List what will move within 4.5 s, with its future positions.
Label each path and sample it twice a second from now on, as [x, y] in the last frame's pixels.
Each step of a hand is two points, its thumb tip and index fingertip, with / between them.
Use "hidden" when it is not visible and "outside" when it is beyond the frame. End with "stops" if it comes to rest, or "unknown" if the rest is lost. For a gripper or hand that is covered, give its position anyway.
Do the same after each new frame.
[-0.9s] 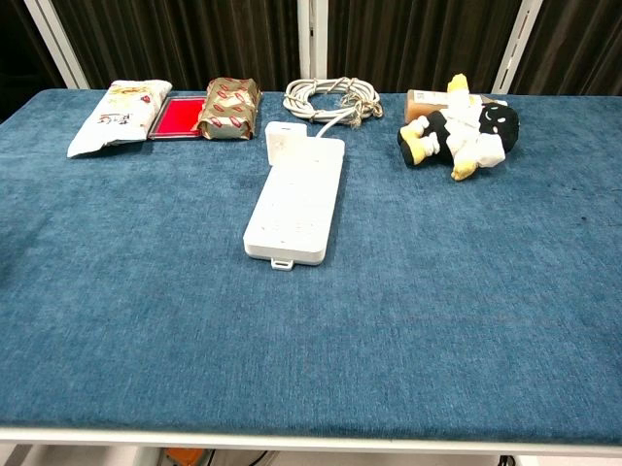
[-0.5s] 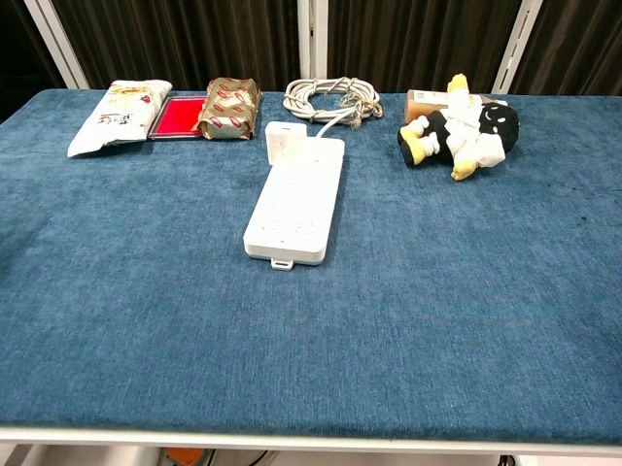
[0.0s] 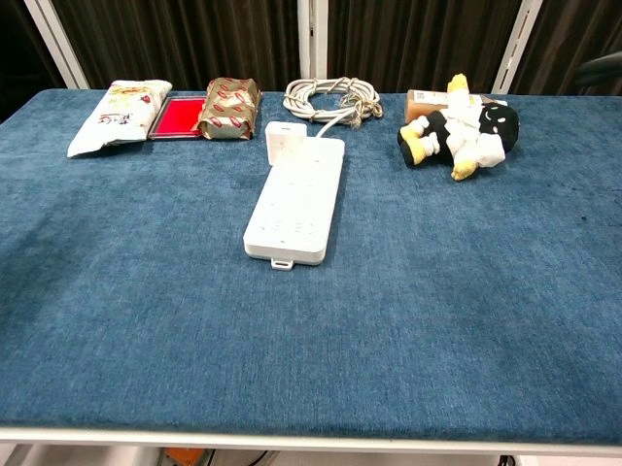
white charger plug: [286, 144] [286, 144] [286, 144] [285, 144] [284, 143] [279, 143] [276, 139] [264, 127] [233, 127] [229, 171]
left hand: outside [173, 116]/[231, 37] [241, 141]/[282, 87] [274, 159]/[306, 123] [289, 160]/[308, 144] [291, 155]/[302, 145] [288, 150]/[298, 138] [276, 134]/[285, 123] [228, 133]/[243, 111] [153, 168]/[183, 105]
right hand: [620, 160]/[575, 80] [400, 237]/[333, 173] [339, 261]/[275, 201] [331, 264]/[270, 205] [328, 265]/[267, 206] [326, 266]/[265, 207] [324, 266]/[265, 208] [325, 266]/[266, 208] [353, 247]/[292, 183] [442, 177]/[381, 97]

